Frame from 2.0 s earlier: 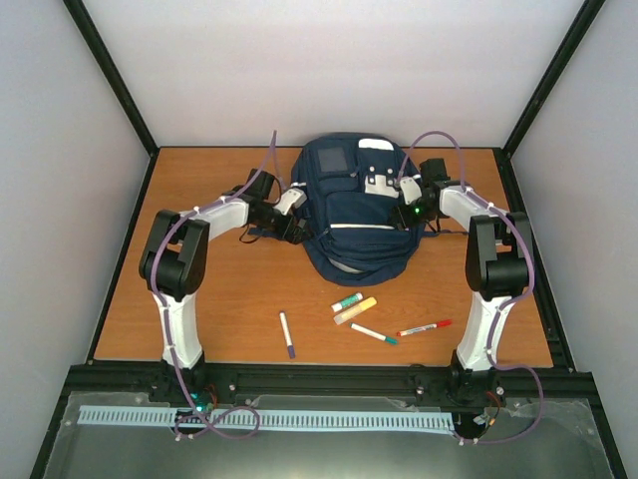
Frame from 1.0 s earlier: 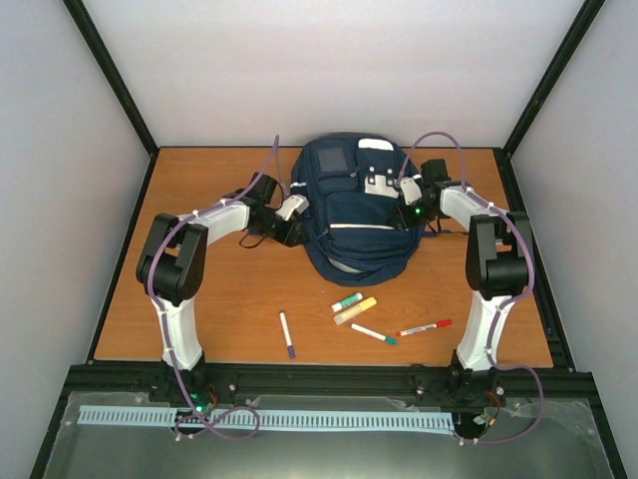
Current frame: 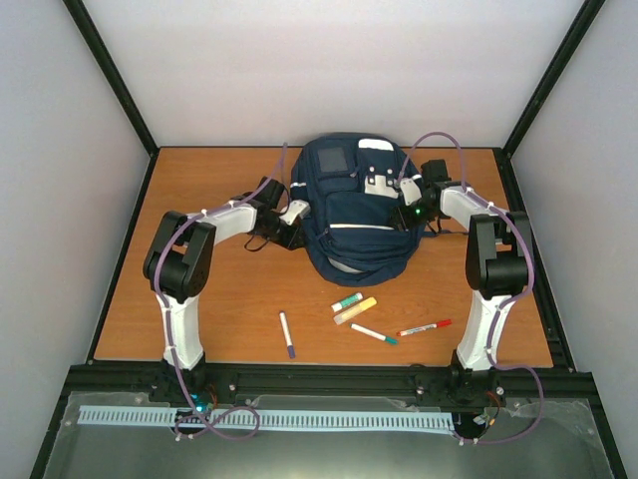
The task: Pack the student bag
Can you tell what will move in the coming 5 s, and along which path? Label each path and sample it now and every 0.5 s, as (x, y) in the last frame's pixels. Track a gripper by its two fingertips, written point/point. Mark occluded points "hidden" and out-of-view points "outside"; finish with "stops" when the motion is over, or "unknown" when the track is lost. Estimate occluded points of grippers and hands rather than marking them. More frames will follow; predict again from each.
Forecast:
navy blue backpack: (358, 209) (357, 209) (357, 210) (356, 210) (356, 211) (353, 214) (353, 215) (352, 215) (344, 213) (328, 209) (323, 209)
robot's left gripper: (299, 242)/(306, 245) (295, 241)/(296, 242) (306, 257)/(308, 258) (320, 270)/(321, 271) (341, 280)/(342, 281) (359, 290)/(360, 291) (347, 253)/(365, 275) (284, 210)/(319, 223) (275, 221)/(311, 231) (247, 221)/(287, 225) (276, 225)/(299, 230)
robot's right gripper: (387, 226)/(401, 222) (387, 227)/(401, 222) (386, 227)/(399, 223) (386, 227)/(398, 223) (386, 227)/(398, 223) (387, 227)/(399, 223) (389, 233)/(405, 228) (397, 216)/(424, 209) (381, 206)/(403, 201) (352, 193)/(373, 184) (378, 193)/(392, 182)

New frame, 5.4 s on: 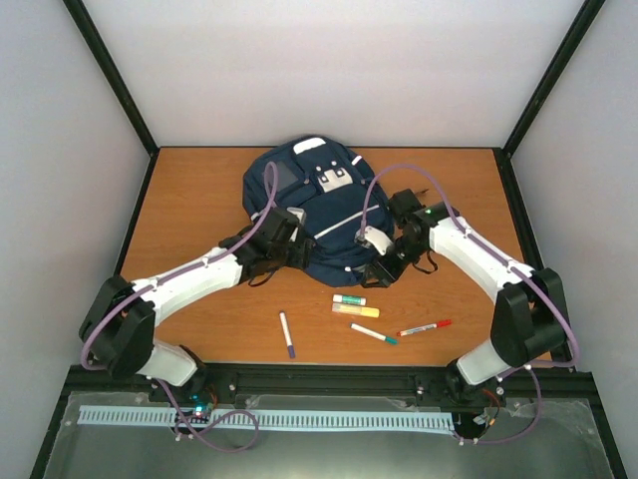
robot's left gripper: (290, 245)/(312, 249) (296, 256)/(317, 260) (301, 261)/(321, 265) (304, 263)/(323, 267) (309, 257)/(327, 261) (311, 250)/(329, 263) (333, 247)/(344, 261) (356, 246)/(365, 260) (362, 257)/(362, 257) (351, 261)/(351, 262) (331, 265)/(331, 265)
robot's right gripper: (363, 285)/(372, 275) (355, 289)/(362, 281) (350, 286)/(357, 280) (353, 279)/(355, 278) (359, 272)/(360, 272) (364, 272)/(364, 271) (378, 268)/(379, 267) (386, 267)/(386, 266) (387, 269)/(388, 268) (398, 268)/(399, 268) (400, 256)/(401, 256)

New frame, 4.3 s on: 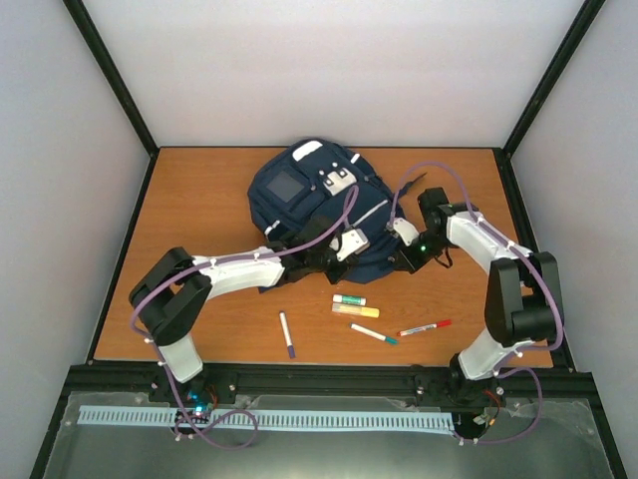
navy blue backpack: (327, 210) (324, 214) (321, 219) (314, 220) (301, 220) stops
robot's left gripper: (355, 259)/(355, 260) (334, 264)/(335, 264) (318, 267)/(318, 267) (283, 248)/(286, 249) (286, 237)/(303, 244) (319, 261)/(332, 274) (325, 266)/(331, 272) (327, 270)/(331, 274) (326, 267)/(326, 268) stops
robot's right gripper: (396, 268)/(397, 267) (400, 258)/(401, 257) (403, 253)/(404, 253) (386, 254)/(387, 253) (354, 267)/(355, 266) (351, 268)/(351, 267) (350, 269)/(351, 268) (351, 269)/(352, 268) (359, 265)/(360, 264) stops

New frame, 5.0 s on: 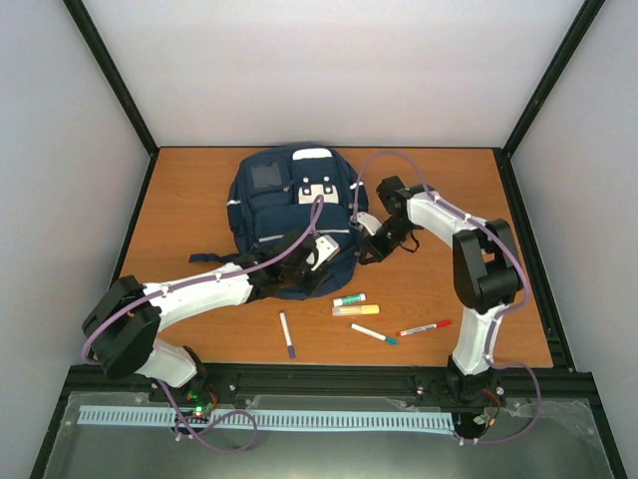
navy blue backpack: (297, 220) (297, 220) (299, 223) (300, 224) (302, 225) (304, 226) (304, 227) (304, 227) (310, 223) (321, 220) (324, 220)
robot's left gripper: (324, 267)/(324, 268) (322, 266)/(323, 266) (318, 269)/(319, 270) (317, 269)/(317, 270) (303, 249)/(324, 264) (242, 199)/(284, 202) (222, 201)/(260, 192) (220, 197)/(252, 181) (260, 194)/(287, 183) (274, 181)/(306, 173) (248, 197)/(288, 197)
robot's right gripper: (360, 263)/(361, 263) (363, 261)/(364, 261) (376, 240)/(377, 239) (374, 233)/(375, 232) (381, 221)/(396, 211) (392, 189)/(424, 167) (388, 238)/(417, 218) (386, 258)/(411, 233) (388, 261)/(411, 233) (407, 243)/(439, 220) (407, 241)/(439, 223)

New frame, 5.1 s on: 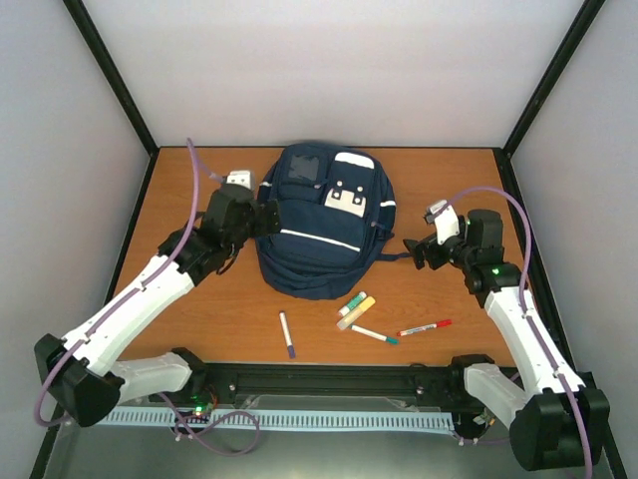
navy blue backpack: (324, 220) (324, 220) (324, 220) (324, 220) (324, 220) (328, 220) (373, 220) stops
robot's left gripper: (237, 206)/(277, 204) (229, 253)/(255, 250) (260, 307)/(281, 307) (265, 316)/(291, 317) (264, 316)/(292, 316) (263, 317)/(291, 317) (264, 316)/(293, 316) (254, 296)/(291, 297) (245, 280)/(284, 282) (238, 279)/(278, 277) (251, 301)/(289, 301)
robot's right gripper: (406, 241)/(438, 222) (401, 249)/(430, 226) (397, 254)/(424, 230) (399, 231)/(420, 215) (388, 201)/(405, 196) (398, 204)/(398, 204) (445, 220)/(445, 220) (436, 207)/(450, 205) (366, 245)/(378, 227) (357, 263)/(367, 242) (355, 260)/(363, 242)

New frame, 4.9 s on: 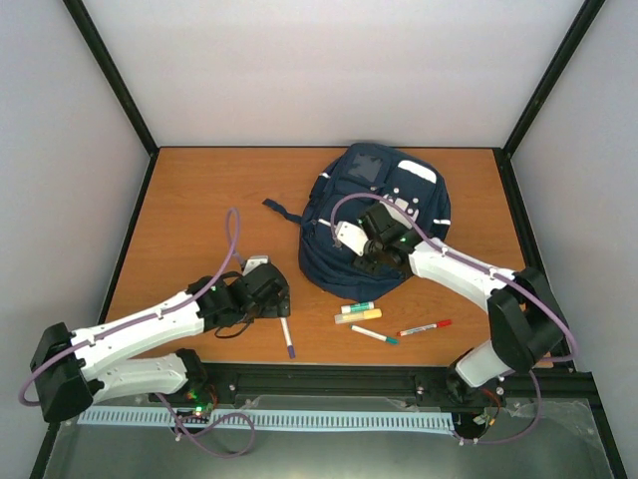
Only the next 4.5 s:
white marker with purple cap: (287, 334) (287, 334) (287, 334) (287, 334) (284, 336) (284, 337) (319, 295) (344, 255) (354, 234) (359, 232)
robot's left gripper: (249, 299)/(287, 298) (256, 307)/(294, 307) (260, 320)/(292, 320) (271, 325)/(291, 325) (276, 329)/(288, 329) (283, 329)/(287, 329) (321, 281)/(325, 280) (341, 242)/(344, 240) (347, 225)/(349, 222) (354, 222)/(356, 219)
robot's right gripper: (354, 260)/(363, 242) (363, 244)/(364, 241) (370, 232)/(371, 231) (372, 231)/(373, 230) (373, 230)/(374, 228) (374, 229)/(375, 228) (376, 226)/(378, 224) (372, 219)/(374, 218) stops

